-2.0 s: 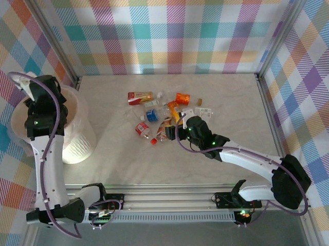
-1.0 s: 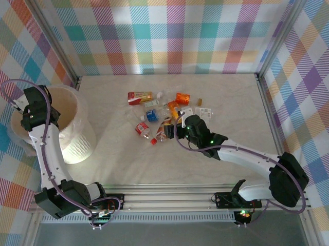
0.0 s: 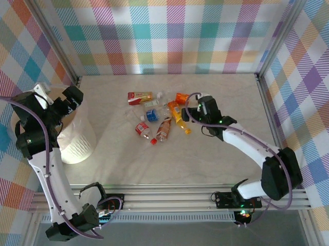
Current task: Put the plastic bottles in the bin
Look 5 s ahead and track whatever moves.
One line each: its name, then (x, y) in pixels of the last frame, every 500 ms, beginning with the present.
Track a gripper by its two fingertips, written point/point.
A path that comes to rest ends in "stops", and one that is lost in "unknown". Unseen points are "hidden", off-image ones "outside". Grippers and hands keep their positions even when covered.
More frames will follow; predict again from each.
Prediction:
clear bottle with white label: (199, 113) (199, 115) (198, 116) (199, 121) (200, 124) (199, 126) (198, 129) (198, 121) (192, 112) (165, 106) (146, 108)
robot's left gripper: (63, 104)/(78, 91) (102, 98)/(115, 91) (114, 105)/(127, 99) (114, 105)/(127, 99) (116, 106)/(129, 98) (117, 104)/(131, 98) (118, 105)/(132, 100) (118, 110)/(132, 105) (131, 109)/(141, 103) (146, 107)/(158, 104) (143, 106)/(154, 102)
robot's right gripper: (185, 111)/(203, 110) (197, 109)/(214, 111) (195, 107)/(210, 102) (197, 119)/(210, 114) (198, 126)/(210, 118) (199, 130)/(210, 122) (199, 137)/(211, 128) (200, 141)/(210, 132) (192, 121)/(204, 113) (161, 122)/(170, 114) (149, 126)/(157, 118)

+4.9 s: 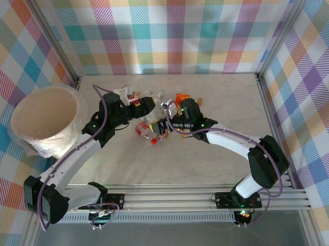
clear bottle with white label: (151, 110) (126, 101) (101, 91) (76, 81) hidden hidden hidden hidden hidden hidden (45, 132)
robot's left gripper: (142, 106)/(154, 101) (143, 109)/(150, 106) (132, 110)/(139, 108) (75, 87)/(87, 83) (31, 95)/(42, 89) (21, 123)/(30, 115) (27, 132)/(39, 118) (30, 123)/(47, 105) (69, 96)/(90, 84) (120, 105)/(138, 96) (126, 119)/(140, 108)
robot's right gripper: (150, 125)/(159, 117) (144, 123)/(151, 115) (140, 127)/(147, 115) (144, 123)/(153, 109) (149, 117)/(159, 102) (152, 119)/(163, 104) (152, 120)/(163, 104) (153, 118)/(164, 103) (162, 114)/(178, 104) (175, 113)/(193, 113) (179, 114)/(198, 114)

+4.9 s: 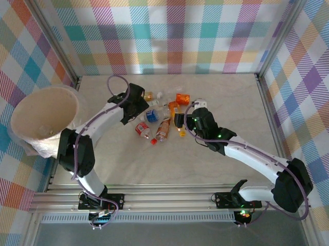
clear bottle with red label and red cap: (140, 127) (140, 127) (140, 127) (136, 120) (131, 113) (126, 106) hidden hidden hidden hidden hidden
robot's left gripper: (127, 117)/(141, 106) (126, 122)/(137, 110) (129, 120)/(138, 111) (131, 118)/(138, 112) (129, 106)/(136, 100) (116, 87)/(125, 83) (92, 74)/(104, 71) (41, 64)/(57, 58) (10, 85)/(24, 76) (32, 101)/(44, 93) (39, 109)/(54, 99)
robot's right gripper: (178, 115)/(197, 114) (181, 117)/(200, 115) (180, 121)/(199, 117) (177, 123)/(195, 117) (171, 124)/(187, 116) (164, 131)/(175, 119) (162, 131)/(173, 119) (154, 128)/(164, 116) (154, 127)/(163, 115) (151, 125)/(160, 112) (147, 124)/(156, 112)

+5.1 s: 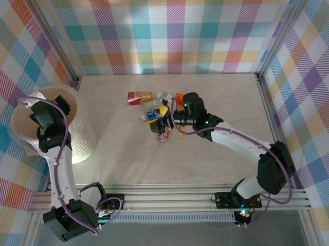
yellow-orange juice bottle with yellow cap: (177, 117) (177, 117) (177, 117) (177, 117) (177, 117) (178, 117) (177, 116) (169, 116) (161, 115) (152, 114) (148, 114)
robot's left gripper: (39, 110)/(55, 99) (39, 105)/(57, 90) (71, 99)/(86, 85) (114, 96)/(130, 87) (132, 105)/(149, 98) (127, 113)/(144, 105) (127, 115)/(143, 107) (130, 115)/(147, 107) (139, 109)/(153, 102) (138, 111)/(152, 103) (140, 108)/(149, 103)
robot's right gripper: (147, 124)/(156, 112) (147, 123)/(156, 112) (152, 115)/(166, 108) (169, 114)/(185, 114) (179, 121)/(194, 122) (174, 126)/(187, 124) (176, 125)/(185, 125) (179, 124)/(188, 123) (164, 127)/(171, 124) (153, 127)/(159, 122) (149, 129)/(154, 124)

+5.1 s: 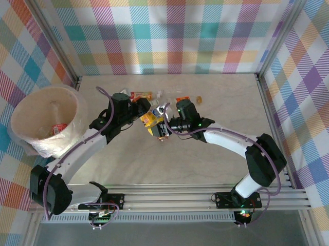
yellow-orange juice bottle with yellow cap: (147, 114) (139, 116) (99, 101) (57, 90) (19, 108) (23, 120) hidden hidden (38, 126) stops
robot's left gripper: (140, 108)/(148, 103) (131, 108)/(139, 103) (84, 90)/(96, 86) (38, 77)/(53, 72) (3, 103)/(16, 94) (17, 122)/(30, 112) (16, 121)/(34, 105) (33, 106)/(50, 89) (87, 96)/(104, 84) (130, 104)/(148, 98) (148, 104)/(163, 110)
robot's right gripper: (149, 129)/(154, 124) (149, 131)/(156, 122) (154, 122)/(167, 111) (157, 120)/(171, 109) (158, 120)/(172, 109) (157, 121)/(171, 109) (158, 121)/(171, 109) (159, 117)/(175, 108) (169, 112)/(185, 108) (173, 112)/(190, 109) (178, 114)/(195, 110)

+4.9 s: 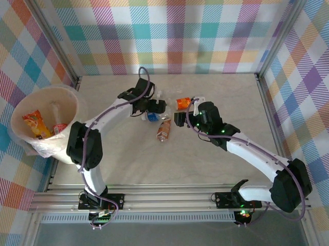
clear bottle with blue label: (156, 114) (157, 115) (157, 116) (157, 114) (156, 109) (151, 103) (129, 97) (107, 93) hidden (46, 104) hidden
robot's left gripper: (145, 105)/(162, 107) (156, 104)/(165, 115) (163, 108)/(168, 118) (162, 109)/(168, 116) (159, 104)/(166, 109) (150, 93)/(158, 96) (125, 86)/(136, 87) (71, 77)/(85, 74) (25, 91)/(38, 83) (33, 105)/(41, 96) (42, 112)/(55, 98)
robot's right gripper: (177, 114)/(194, 111) (180, 115)/(198, 112) (180, 117)/(198, 114) (180, 117)/(198, 114) (179, 116)/(197, 113) (169, 117)/(184, 110) (164, 117)/(177, 109) (161, 115)/(174, 107) (160, 114)/(173, 107) stops

